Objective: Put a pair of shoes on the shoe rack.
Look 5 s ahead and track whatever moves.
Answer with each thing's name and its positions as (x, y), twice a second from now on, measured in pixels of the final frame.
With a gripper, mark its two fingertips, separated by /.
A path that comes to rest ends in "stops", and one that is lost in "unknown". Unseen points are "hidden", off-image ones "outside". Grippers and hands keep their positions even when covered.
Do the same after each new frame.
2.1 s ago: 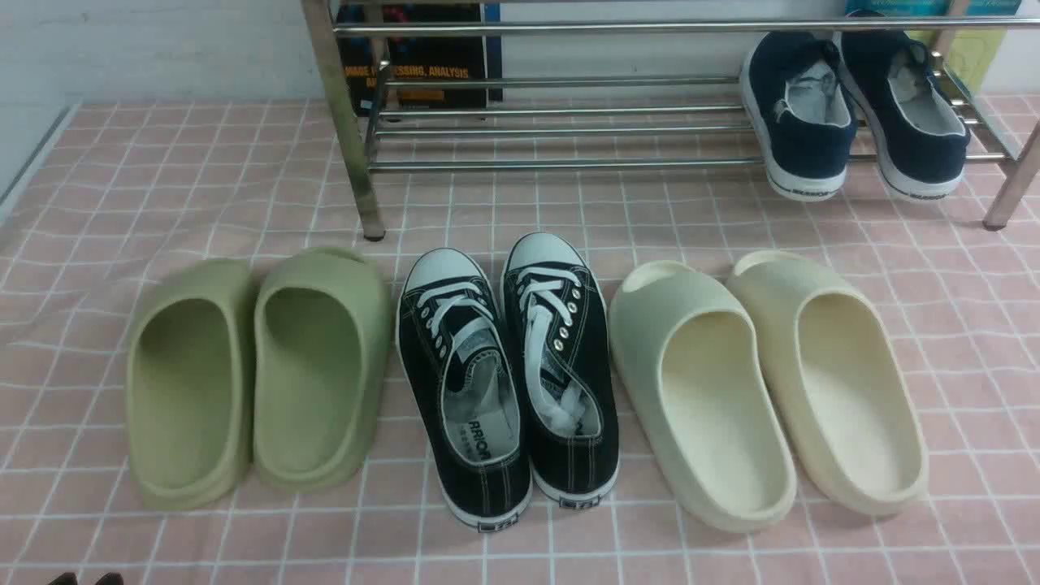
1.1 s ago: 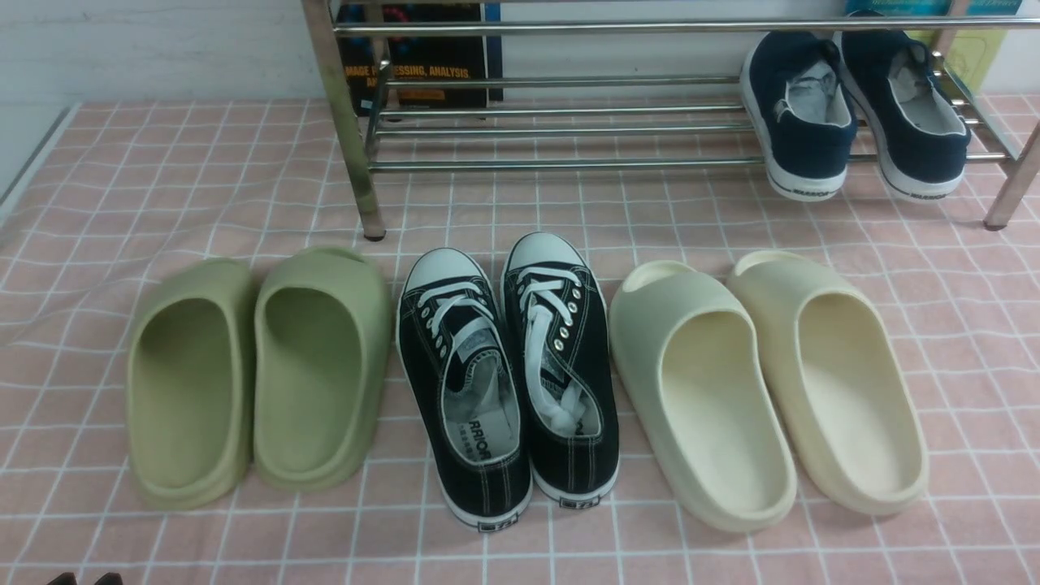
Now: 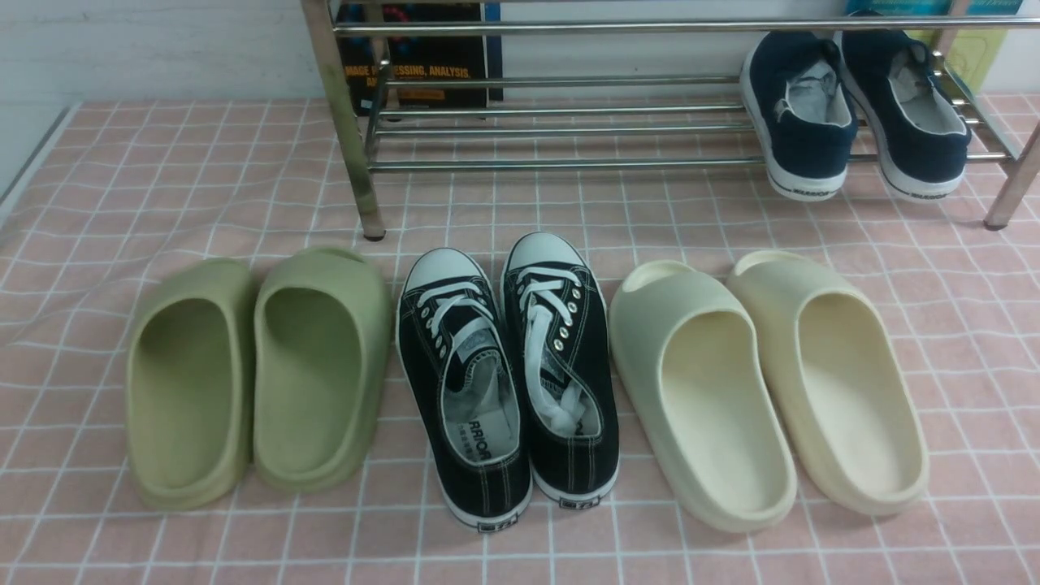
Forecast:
black canvas sneaker: (465, 390) (465, 390) (465, 390) (465, 390) (465, 390) (468, 375) (505, 216) (488, 170) (489, 138) (480, 127) (474, 128)
robot's left gripper: outside outside (250, 330)/(252, 330) (454, 397)/(513, 411) (446, 409)/(488, 418) (460, 372)/(462, 372) (478, 183)/(479, 183) (500, 131)/(502, 131) (485, 112)/(487, 112) (474, 91)/(477, 91) (472, 134)/(497, 129)

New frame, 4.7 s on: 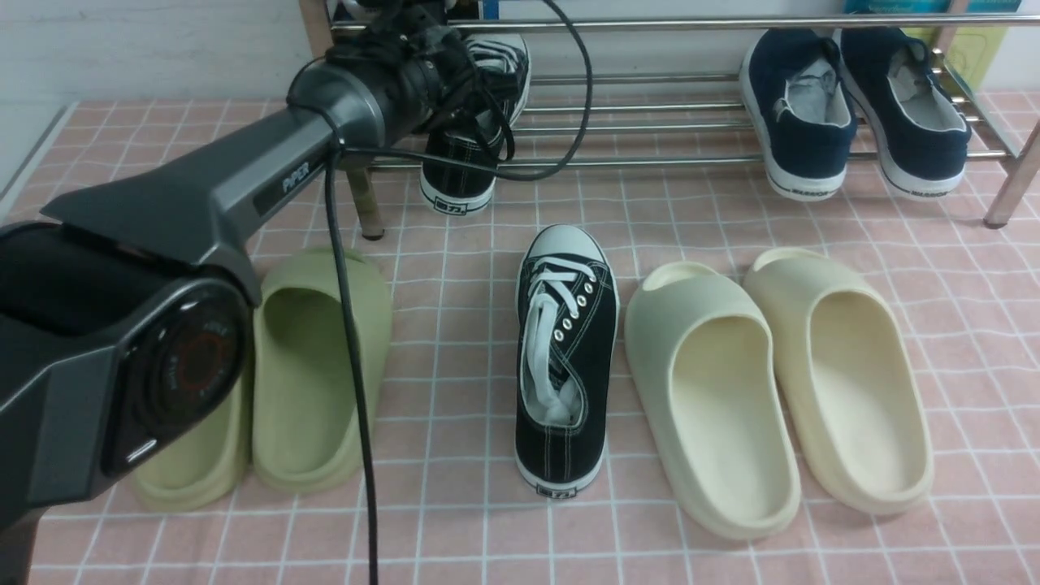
black canvas sneaker: (565, 361) (565, 361) (565, 361) (565, 361) (565, 361) (568, 356) (592, 233) (588, 173) (579, 147) stops
robot's left gripper: (475, 108)/(479, 108) (473, 140)/(515, 134) (397, 90)/(444, 95) (520, 343)/(555, 354) (538, 328)/(589, 343) (566, 352)/(574, 354) (601, 206)/(609, 207) (601, 159)/(608, 159) (588, 136)/(595, 136) (586, 138)/(594, 139) (573, 113)/(609, 114)

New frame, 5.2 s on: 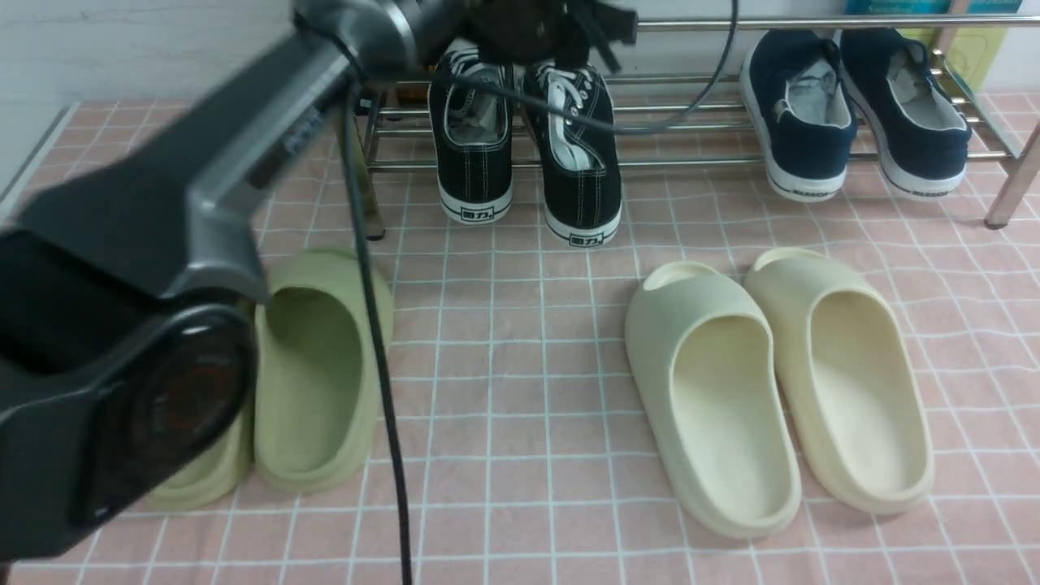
robot's left gripper: (566, 42)/(607, 44) (657, 224)/(658, 224) (616, 215)/(616, 215) (608, 197)/(609, 198) outside outside outside (16, 422)/(19, 423) (3, 443)/(9, 444) outside (67, 540)/(75, 541)

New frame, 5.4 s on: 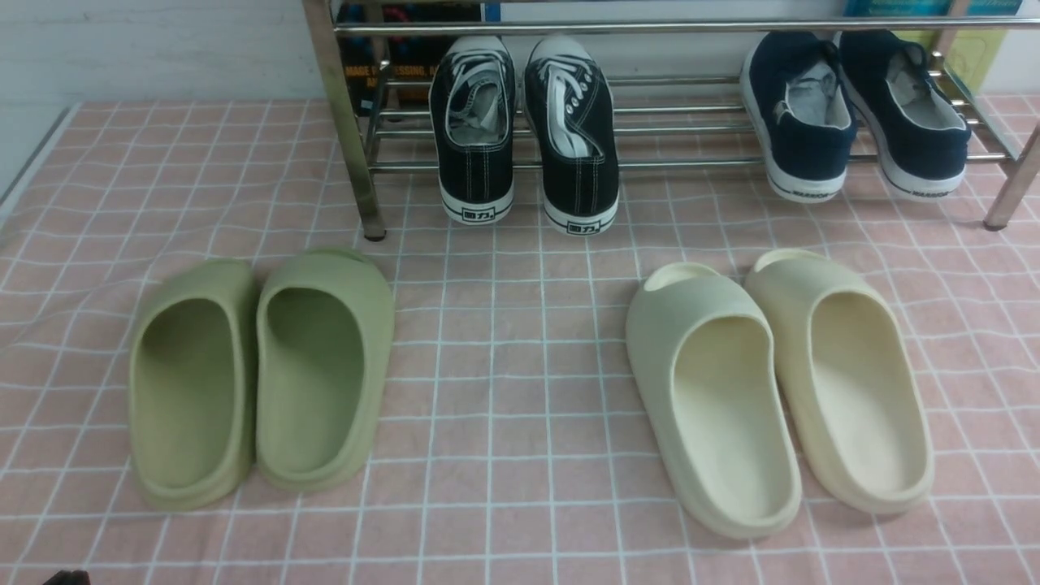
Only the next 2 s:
robot's left gripper: (78, 580)/(86, 581) (99, 583)/(106, 583) stops

